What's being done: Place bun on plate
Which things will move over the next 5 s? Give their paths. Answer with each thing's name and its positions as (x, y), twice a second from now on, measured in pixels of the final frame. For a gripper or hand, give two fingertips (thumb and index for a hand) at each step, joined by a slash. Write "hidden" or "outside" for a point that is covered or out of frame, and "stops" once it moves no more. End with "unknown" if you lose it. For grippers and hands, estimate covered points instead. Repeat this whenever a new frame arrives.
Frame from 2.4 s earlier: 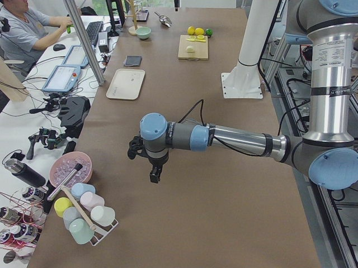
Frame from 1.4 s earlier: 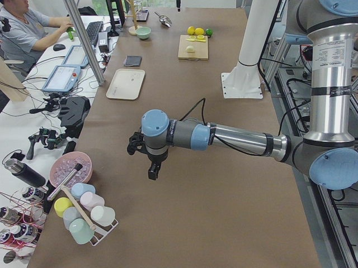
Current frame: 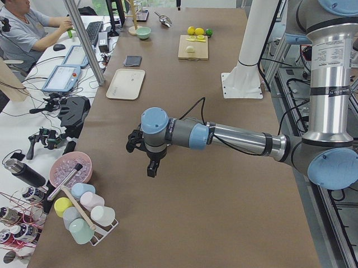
round cream plate: hidden hidden (158, 136) (158, 136) (158, 136) (158, 135) (158, 135) (162, 114) (166, 90) (169, 82) (172, 81)
robot's left gripper: (154, 174)/(160, 156) (150, 167)/(157, 150) (152, 151)/(156, 136) (153, 154)/(156, 141) (155, 150)/(157, 139) (157, 153)/(159, 144) (158, 150)/(158, 149) (158, 131)/(158, 131) (166, 101)/(166, 100) (173, 92)/(173, 91) (174, 91)/(174, 90)
robot's right gripper: (179, 12)/(180, 7) (179, 12)/(180, 7) (178, 11)/(179, 7) (178, 10)/(178, 7) (178, 11)/(178, 8) (178, 12)/(178, 9) (178, 13)/(178, 10) (178, 17)/(177, 14) (178, 29)/(177, 24) (183, 40)/(183, 35) (187, 45)/(186, 40)

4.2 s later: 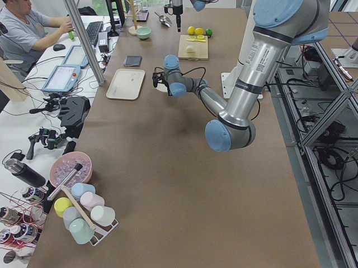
pale bun: (190, 49) (190, 49) (190, 49) (190, 49) (190, 49) (190, 49) (190, 49) (188, 51) (185, 53) (181, 62) (177, 72)
robot's left gripper: (170, 94)/(170, 93) (173, 92)/(173, 91) (174, 91)/(174, 90) (174, 91)/(174, 88) (171, 91)/(173, 82) (167, 92)/(170, 81) (167, 95)/(168, 84) (166, 96)/(167, 84) (164, 100)/(166, 88) (156, 105)/(158, 93) (149, 124)/(152, 111)
robot's right gripper: (179, 33)/(179, 29) (185, 42)/(184, 37) (188, 47)/(187, 41) (188, 48)/(187, 42) (187, 50)/(187, 44) (189, 51)/(189, 45) (190, 52)/(190, 47) (190, 52)/(190, 51) (185, 56)/(185, 55) (178, 69)/(178, 69) (175, 76)/(176, 75)

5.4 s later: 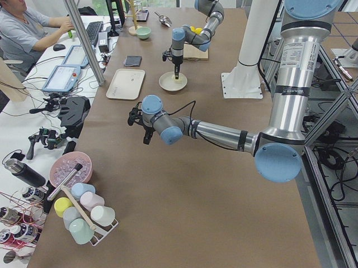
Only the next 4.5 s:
human hand on the left: (70, 30)/(74, 28) (70, 30)/(74, 28) (69, 30)/(74, 28) (70, 30)/(74, 28) (70, 29)/(74, 27) (69, 29)/(74, 28) (69, 29)/(72, 29) (68, 28)/(71, 30) (67, 26)/(70, 26) (65, 23)/(70, 22)
human hand on the right: (70, 22)/(73, 24) (70, 22)/(73, 24) (70, 22)/(73, 24) (70, 21)/(73, 24) (70, 21)/(74, 23) (69, 21)/(73, 23) (69, 20)/(72, 22) (68, 20)/(71, 22) (65, 20)/(69, 20) (62, 20)/(67, 18)
robot's left gripper: (148, 142)/(153, 127) (147, 146)/(152, 131) (145, 147)/(151, 133) (137, 161)/(144, 146) (145, 175)/(151, 157) (148, 180)/(152, 160) (149, 187)/(156, 168) (150, 187)/(157, 168) (155, 185)/(160, 166) (157, 189)/(161, 169)
robot's right gripper: (176, 80)/(176, 79) (176, 82)/(177, 80) (174, 79)/(175, 73) (167, 52)/(168, 47) (168, 28)/(167, 24) (172, 20)/(170, 15) (172, 19)/(171, 15) (173, 19)/(171, 15) (173, 20)/(171, 15) (173, 17)/(171, 13)

